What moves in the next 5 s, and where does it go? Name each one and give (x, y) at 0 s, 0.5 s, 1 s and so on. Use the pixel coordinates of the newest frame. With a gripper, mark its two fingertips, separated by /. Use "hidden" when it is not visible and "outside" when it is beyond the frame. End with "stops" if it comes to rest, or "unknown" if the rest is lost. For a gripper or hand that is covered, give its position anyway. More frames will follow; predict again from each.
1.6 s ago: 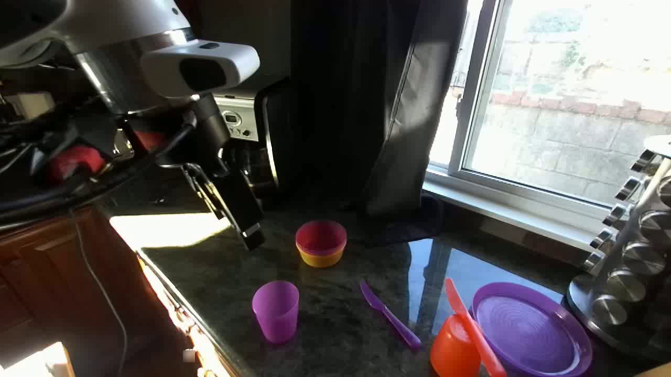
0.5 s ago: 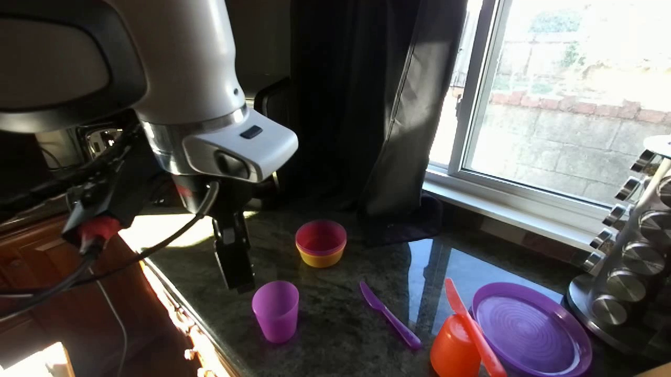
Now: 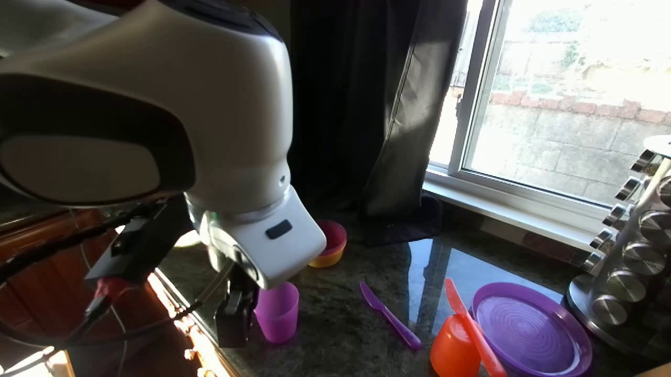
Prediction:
purple plastic cup: (276, 311) (276, 311) (276, 311) (276, 311) (276, 311) (276, 311) (276, 311) (278, 309) (288, 305) (307, 304) (318, 309)
gripper: (244, 335)/(258, 275) (250, 344)/(270, 284) (254, 339)/(281, 282) (277, 349)/(303, 297) (279, 345)/(306, 300) (276, 342)/(301, 300) (271, 342)/(296, 303) (270, 338)/(288, 310) (286, 335)/(302, 306) (312, 327)/(326, 297) (326, 334)/(340, 303)

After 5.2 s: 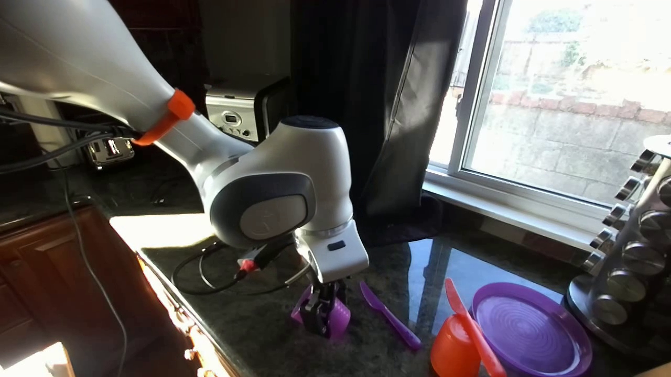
purple plastic cup: (320, 313) (308, 308) (309, 306) (310, 304) (305, 308) (304, 309) (304, 309) (309, 299) (319, 286) (356, 294) (367, 322)
gripper: (326, 333)/(340, 304) (319, 336)/(339, 297) (317, 332)/(335, 292) (309, 329)/(325, 288) (304, 327)/(319, 289) (313, 330)/(327, 287) (322, 333)/(331, 296) (326, 322)/(332, 292) (339, 304)/(346, 272) (374, 313)/(382, 276) (383, 347)/(394, 304)

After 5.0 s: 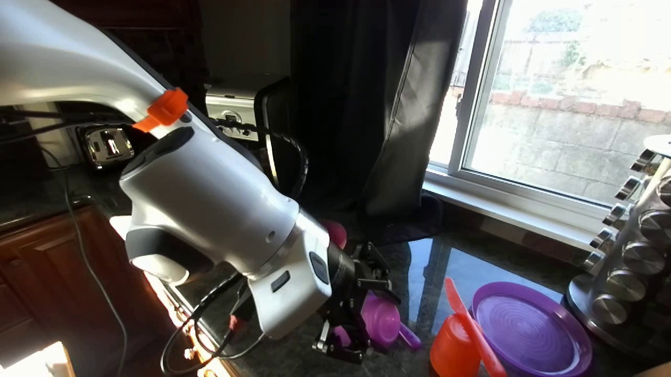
purple plastic cup: (367, 322) (345, 314) (322, 307) (305, 310) (309, 322) (323, 320) (331, 311) (338, 301) (345, 293) (333, 290) (323, 288)
gripper: (383, 347)/(394, 304) (345, 330)/(358, 291) (322, 308)/(335, 272) (316, 320)/(330, 284) (320, 331)/(336, 294) (333, 333)/(345, 300) (353, 298)/(361, 270) (358, 298)/(365, 271) (356, 299)/(364, 272) (339, 315)/(353, 275) (345, 335)/(359, 287)

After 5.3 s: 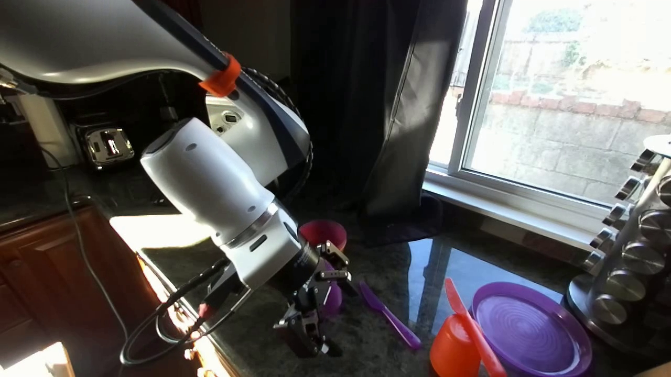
gripper: (338, 354)/(353, 300) (302, 354)/(319, 299) (302, 352)/(319, 296) (329, 349)/(335, 291) (350, 352)/(344, 293) (369, 336)/(365, 280) (371, 325)/(375, 276) (382, 336)/(388, 290) (384, 334)/(391, 291) (389, 331)/(396, 292) (395, 324)/(399, 306)

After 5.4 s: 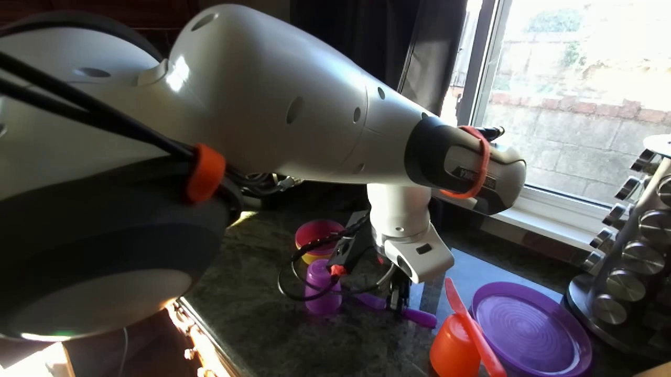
gripper: (402, 315)/(403, 308) (408, 303)/(408, 302) (405, 288)/(405, 284) (406, 311)/(409, 285) (400, 316)/(403, 279) (400, 317)/(401, 292) (406, 307)/(406, 301) (407, 305)/(407, 300) (407, 293)/(407, 287) (403, 290)/(401, 273) (398, 309)/(394, 275)

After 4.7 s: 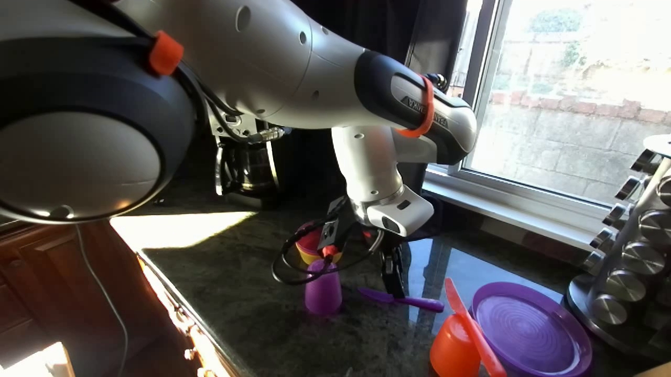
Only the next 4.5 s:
purple plastic knife: (402, 299) (402, 299) (402, 299) (400, 298) (397, 293) (394, 286) (387, 276) (377, 267) (365, 262) (336, 261)
gripper: (401, 297)/(399, 273) (398, 311)/(393, 277) (400, 310)/(394, 280) (404, 303)/(401, 292) (406, 299)/(405, 294) (401, 289)/(400, 283) (399, 281)/(397, 276) (383, 269)/(381, 264) (370, 263)/(368, 259) (341, 263)/(340, 258)

